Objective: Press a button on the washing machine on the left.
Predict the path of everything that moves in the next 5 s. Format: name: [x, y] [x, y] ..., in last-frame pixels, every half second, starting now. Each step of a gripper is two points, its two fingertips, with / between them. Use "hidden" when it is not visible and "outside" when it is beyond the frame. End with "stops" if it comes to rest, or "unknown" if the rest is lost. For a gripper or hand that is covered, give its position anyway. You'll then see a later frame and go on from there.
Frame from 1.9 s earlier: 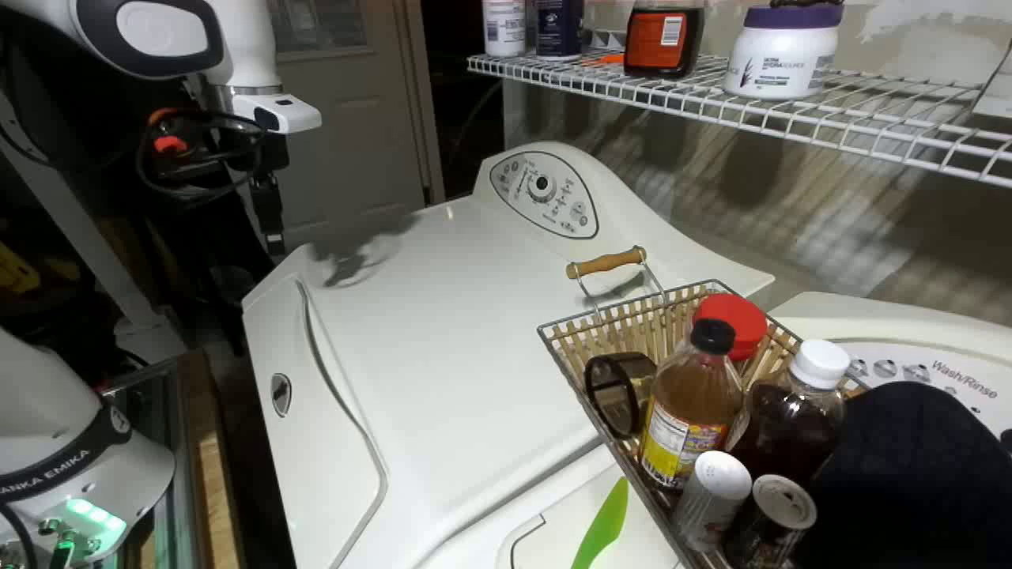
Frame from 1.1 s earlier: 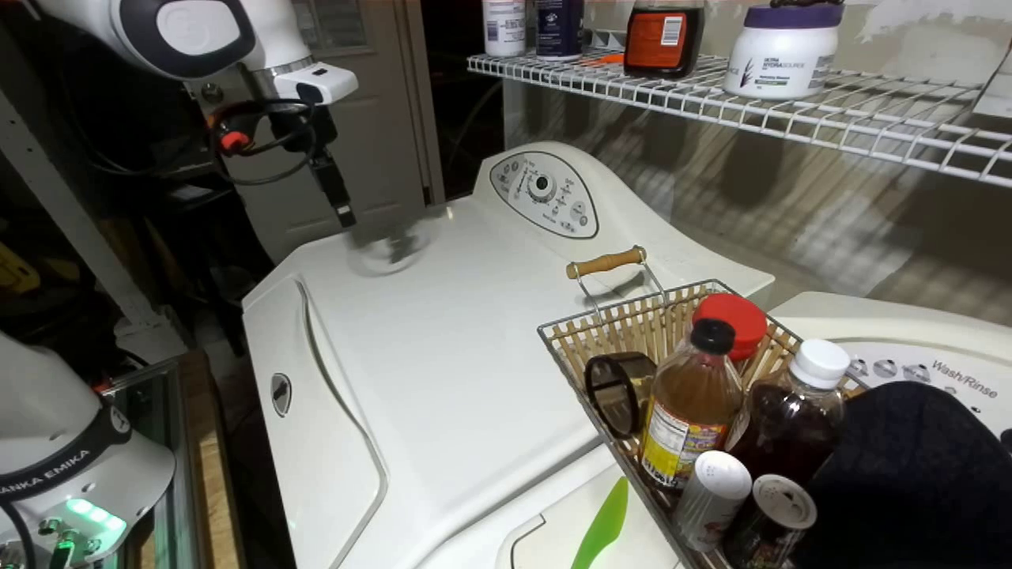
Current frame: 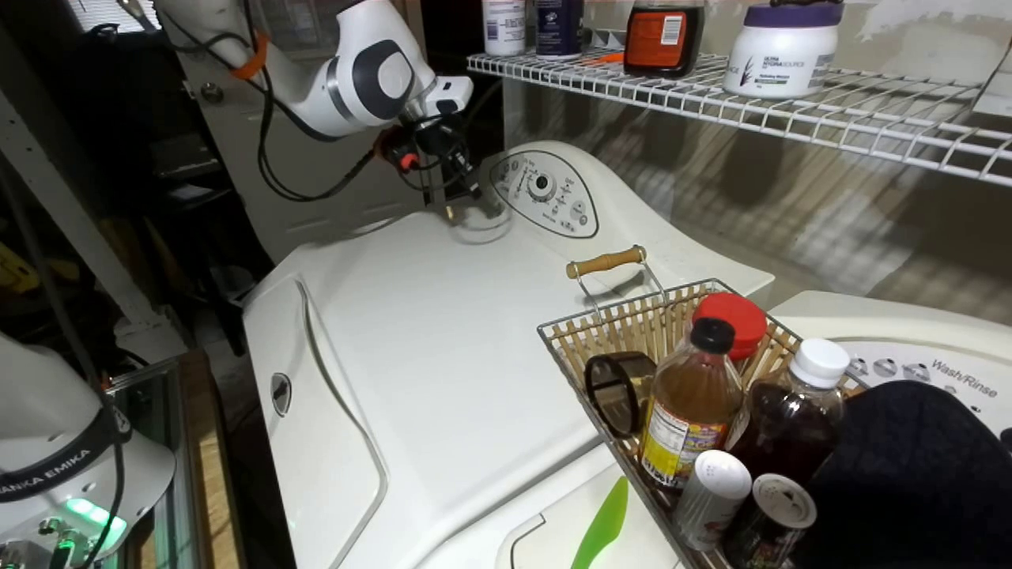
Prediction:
gripper: [480, 196]/[480, 196] [493, 193]/[493, 193] [499, 198]/[499, 198] [504, 199]/[504, 199] [508, 195]/[508, 195] [513, 198]/[513, 198] stops

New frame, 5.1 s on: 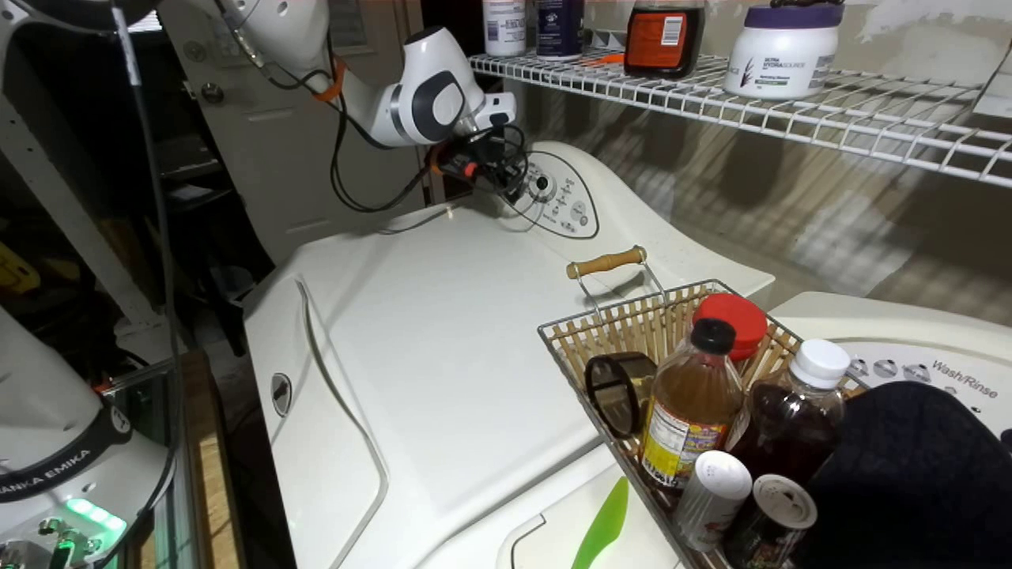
gripper: [517, 199]/[517, 199] [524, 177]/[523, 177] [525, 168]/[524, 168] [516, 179]/[515, 179] [514, 193]/[514, 192] stops

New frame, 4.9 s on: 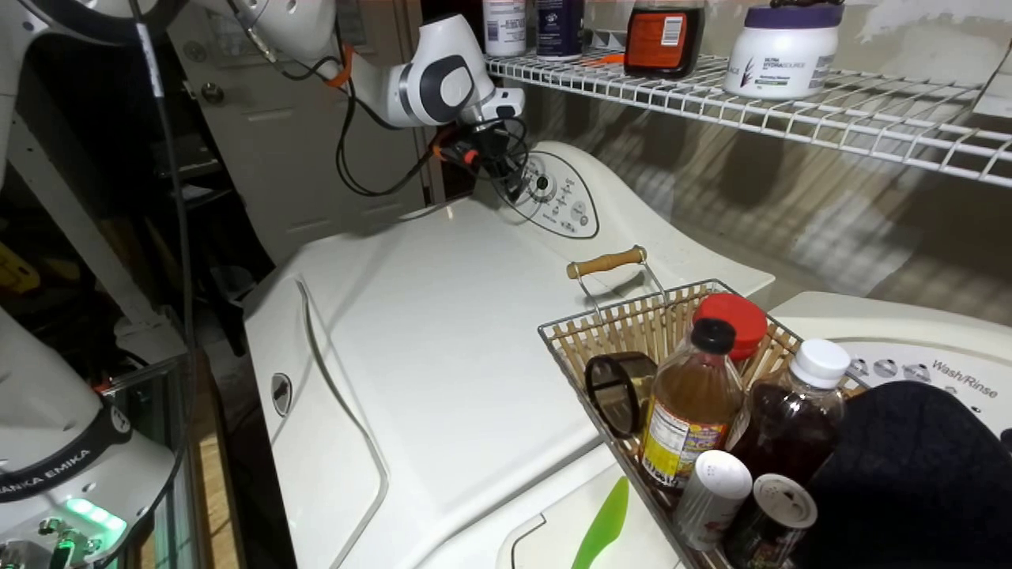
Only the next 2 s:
gripper: [518, 198]/[518, 198] [504, 184]/[504, 184] [465, 152]/[460, 148] [453, 111]/[442, 102] [438, 108]/[425, 97]

